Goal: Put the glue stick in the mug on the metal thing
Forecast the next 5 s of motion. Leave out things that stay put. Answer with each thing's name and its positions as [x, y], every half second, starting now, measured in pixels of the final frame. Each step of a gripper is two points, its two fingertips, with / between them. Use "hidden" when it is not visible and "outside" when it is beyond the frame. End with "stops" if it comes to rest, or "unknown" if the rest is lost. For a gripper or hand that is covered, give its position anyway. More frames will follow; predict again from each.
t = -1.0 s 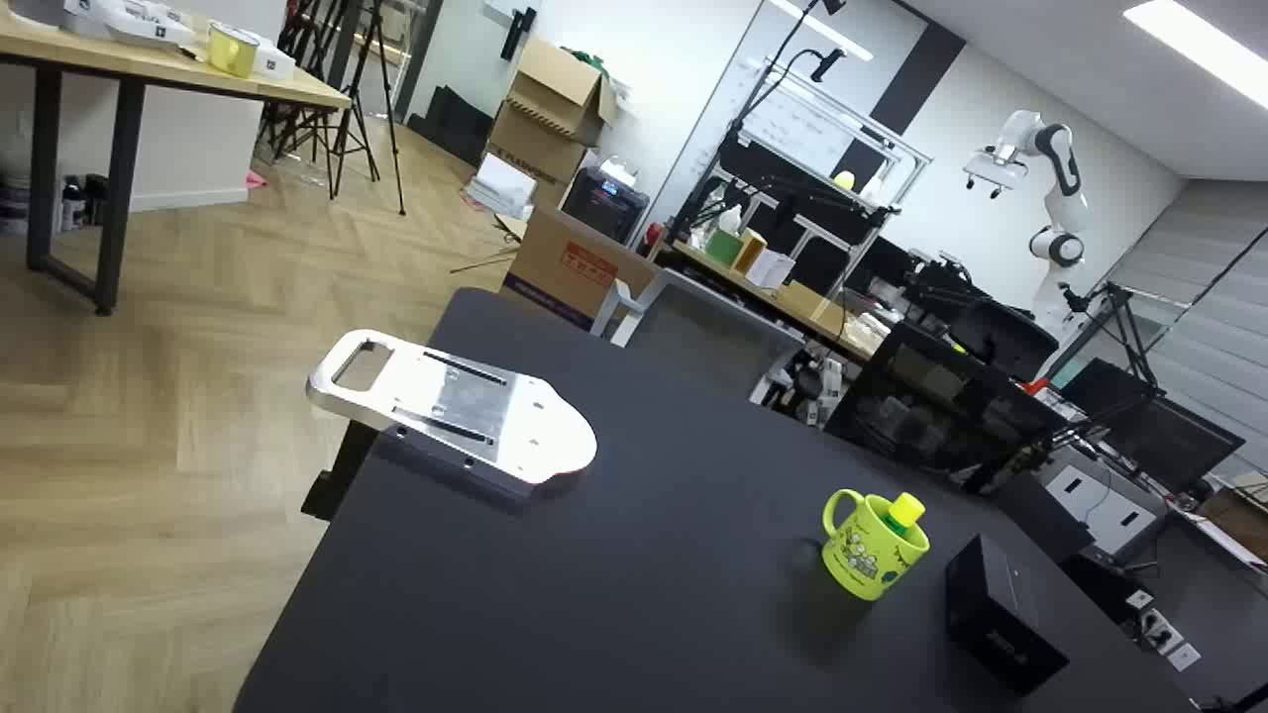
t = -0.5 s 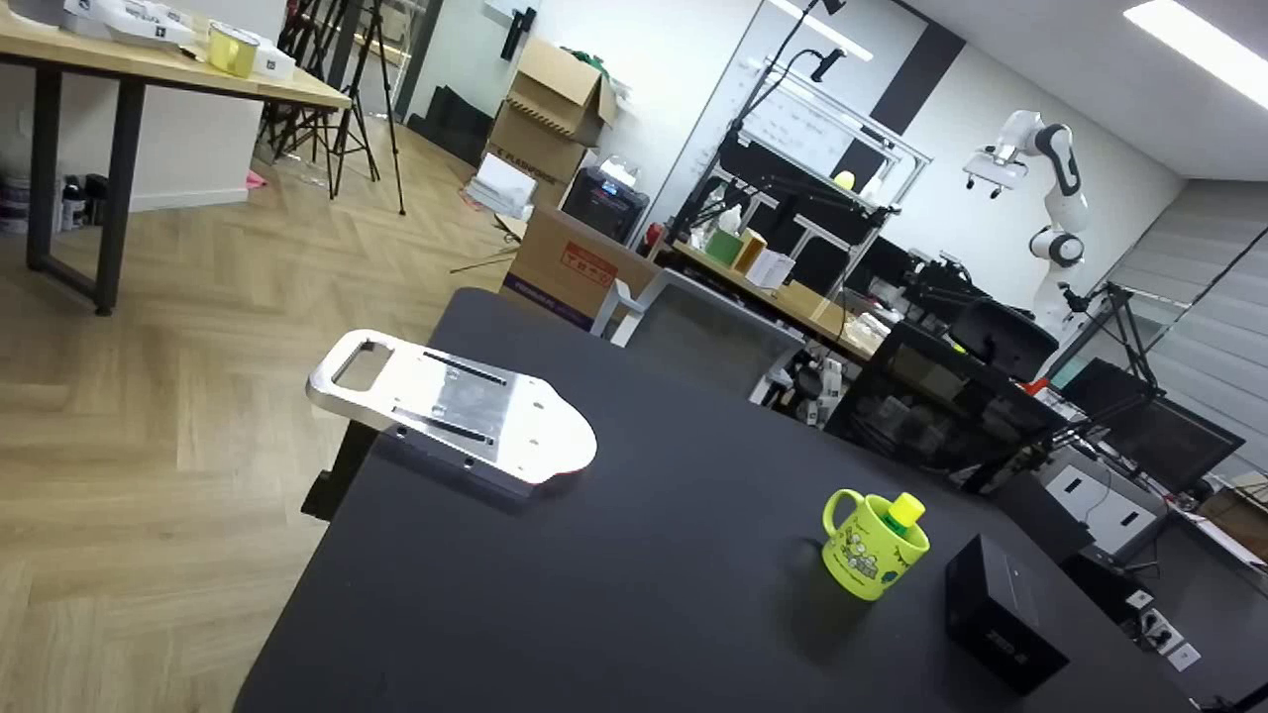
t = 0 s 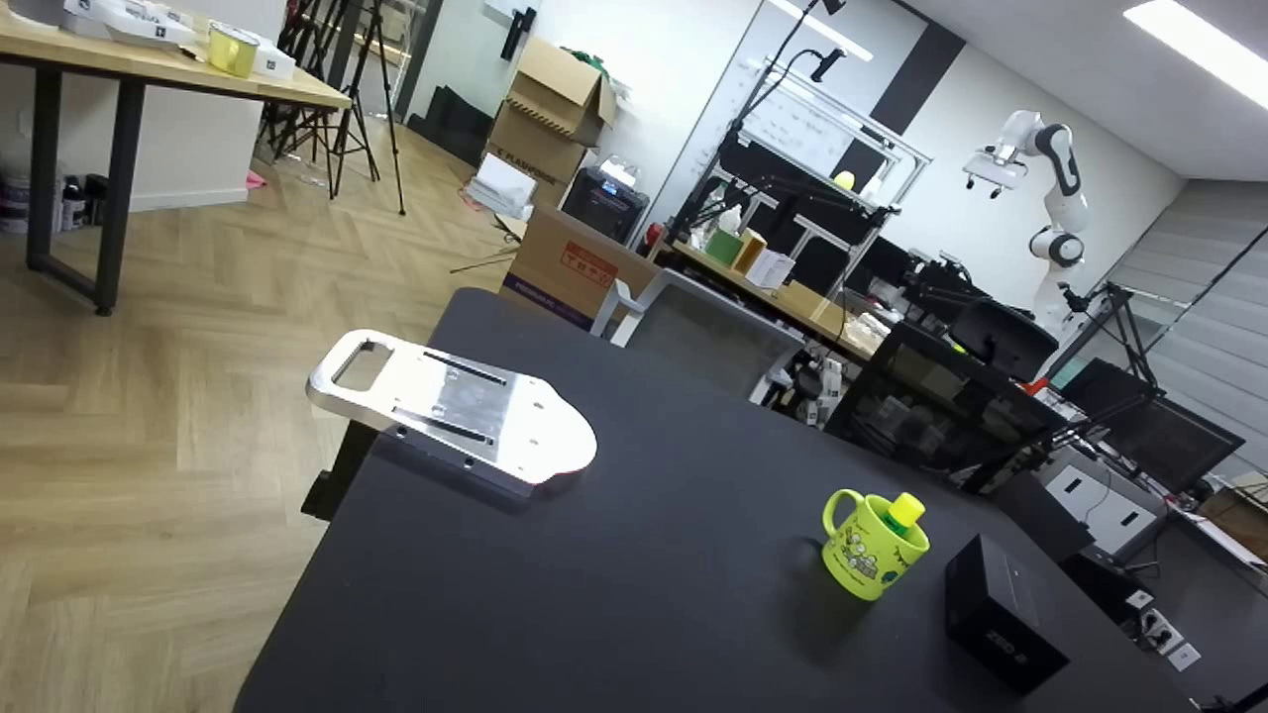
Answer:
green glue stick with yellow cap: [880, 537] [880, 537] [880, 537] [880, 537] [880, 537] [879, 536] [882, 531] [895, 512] [892, 470] [879, 436] [824, 435]
gripper: outside [1195, 527]/[1141, 519] [1065, 496]/[1009, 478] [1060, 498]/[1004, 481] [992, 509]/[939, 491] [939, 516]/[899, 500] [916, 505]/[898, 497] [941, 480]/[925, 471] [991, 424]/[978, 419] [894, 392]/[887, 393] [863, 396]/[857, 399]

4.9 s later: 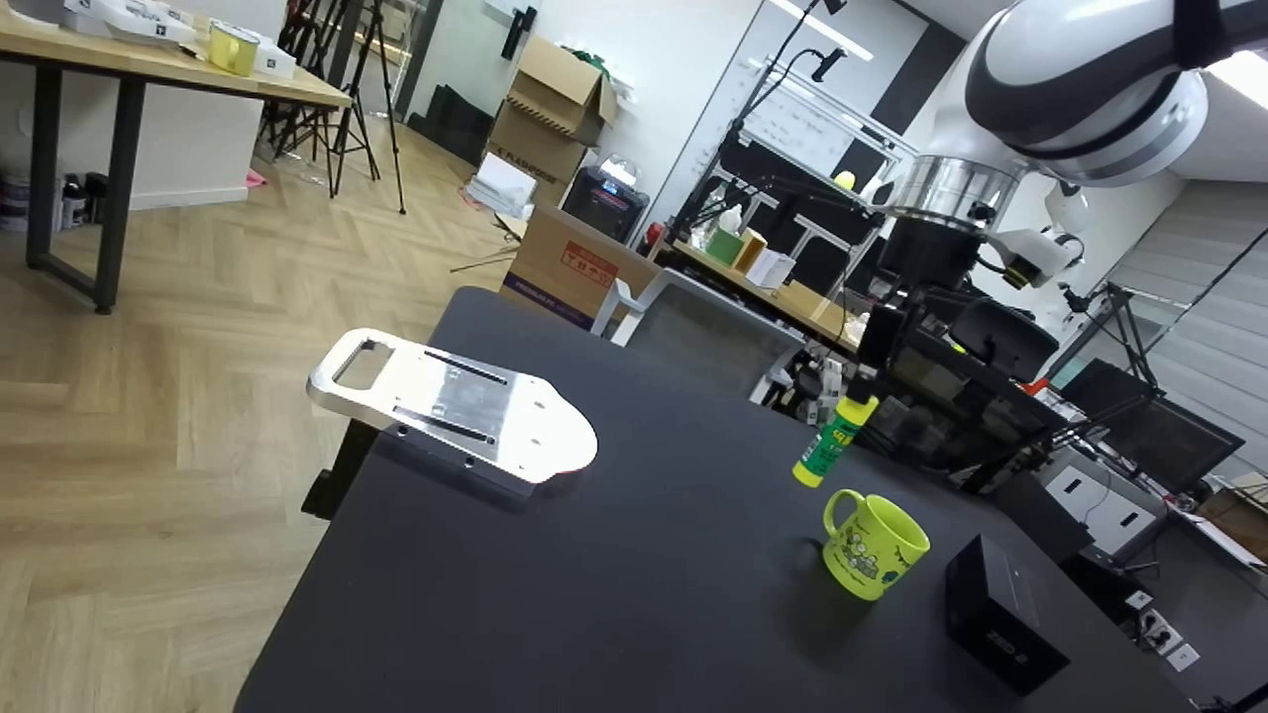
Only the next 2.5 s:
green glue stick with yellow cap: [834, 438] [758, 414] [681, 390] [612, 369] [592, 384] [592, 380]
gripper: [862, 395]/[855, 398] [843, 390]/[837, 393] [726, 354]/[722, 360] [634, 327]/[632, 335] [619, 342]/[618, 350] [626, 314]/[626, 331]

